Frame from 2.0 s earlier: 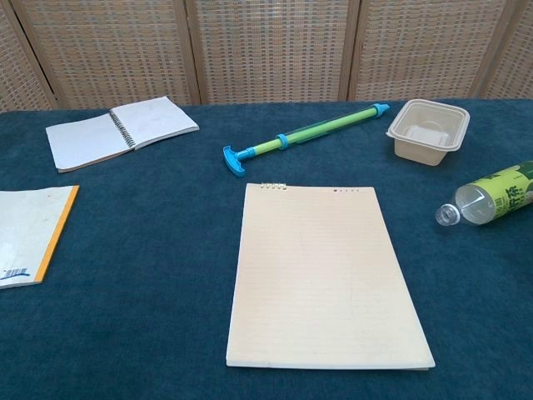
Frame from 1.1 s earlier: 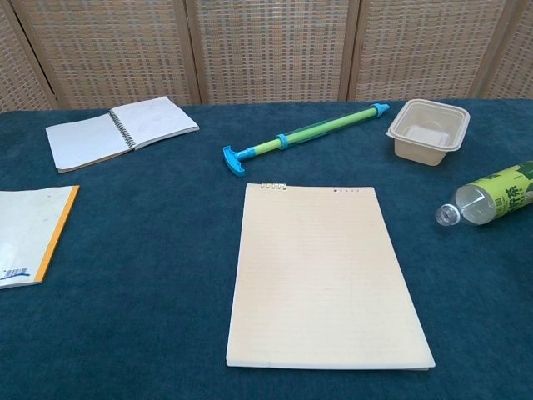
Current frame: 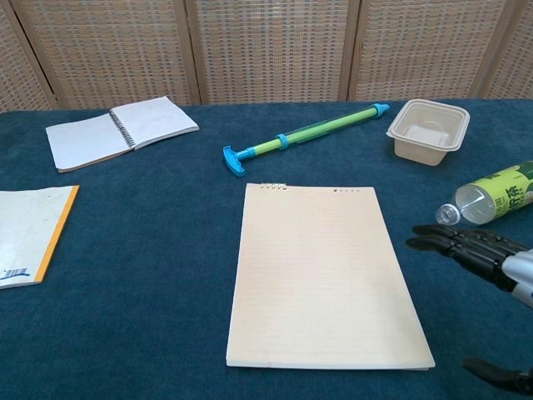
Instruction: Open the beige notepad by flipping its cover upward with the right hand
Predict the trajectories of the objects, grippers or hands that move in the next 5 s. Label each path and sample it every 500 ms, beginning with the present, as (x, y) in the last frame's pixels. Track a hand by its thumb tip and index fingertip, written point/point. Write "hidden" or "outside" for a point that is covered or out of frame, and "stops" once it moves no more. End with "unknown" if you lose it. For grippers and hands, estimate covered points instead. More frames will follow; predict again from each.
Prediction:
beige notepad: (321, 276) (321, 276) (321, 276) (321, 276) (321, 276) (321, 275) (318, 270) (315, 264) (312, 260) (310, 257) (326, 263)
right robot hand: (464, 363)/(406, 242) (426, 369)/(376, 256) (408, 377)/(364, 265) (397, 381)/(353, 271) (387, 379)/(347, 272) (380, 372)/(344, 270) (373, 345)/(341, 255) (371, 325)/(339, 236) (370, 303)/(335, 226) (356, 267)/(325, 214) (388, 210)/(372, 197)

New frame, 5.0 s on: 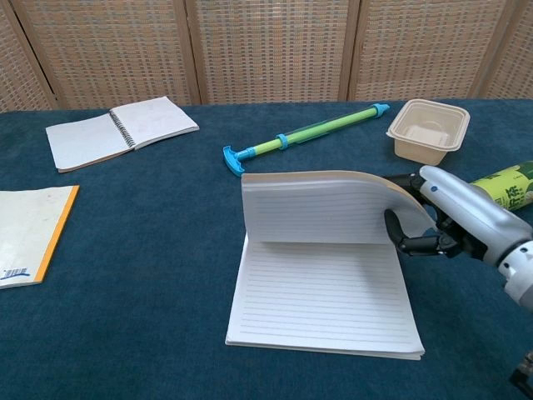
beige notepad: (326, 263) (354, 277) (393, 296) (407, 314) (422, 331) (423, 333) (421, 283) (417, 237) (412, 225) (414, 225) (411, 248)
plastic bottle with green label: (496, 194) (496, 194) (497, 193) (514, 214) (525, 236) (530, 248) hidden (530, 262) stops
right robot hand: (388, 210)/(372, 197) (425, 221)/(409, 205) (468, 246)/(451, 226) (492, 292)/(475, 264) (520, 327)/(499, 293) (516, 314)/(495, 282) (483, 191)/(484, 173) (460, 94)/(465, 80) (442, 54)/(446, 43) (433, 51)/(433, 37) (416, 112)/(411, 66)

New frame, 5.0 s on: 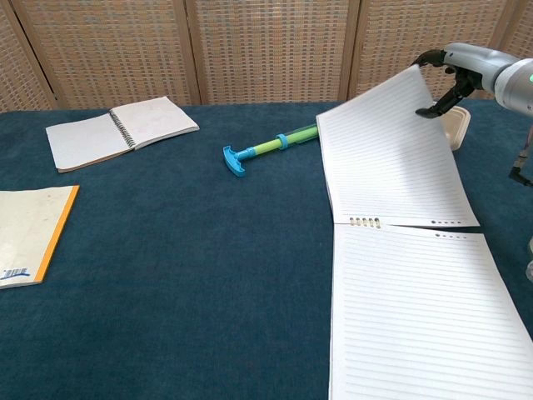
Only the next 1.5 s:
right robot hand: (416, 112)/(411, 66) (430, 127)/(421, 57) (486, 157)/(468, 72) outside

